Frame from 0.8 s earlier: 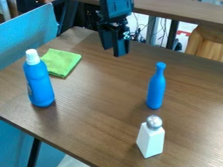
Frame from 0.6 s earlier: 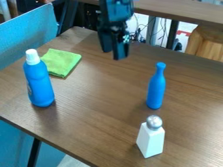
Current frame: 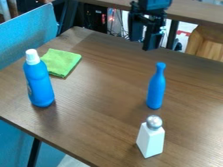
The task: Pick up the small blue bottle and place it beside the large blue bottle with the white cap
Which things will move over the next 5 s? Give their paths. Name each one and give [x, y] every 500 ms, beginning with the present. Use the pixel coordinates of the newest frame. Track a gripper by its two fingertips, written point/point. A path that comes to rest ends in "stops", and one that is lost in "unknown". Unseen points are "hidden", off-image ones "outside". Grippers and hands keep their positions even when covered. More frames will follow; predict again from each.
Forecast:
small blue bottle: [156, 88] [156, 88] [156, 88] [157, 88] [136, 90] [110, 91] [85, 93] [75, 97] [73, 101] [69, 103] [67, 104]
black robot gripper: [135, 40]/[150, 49] [146, 54]/[164, 64] [153, 63]/[172, 73] [158, 69]/[170, 75] [136, 70]/[146, 75] [108, 71]/[119, 76] [80, 72]/[91, 77] [69, 76]/[79, 81] [68, 81]/[78, 86] [63, 84]/[74, 90] [59, 79]/[74, 88]

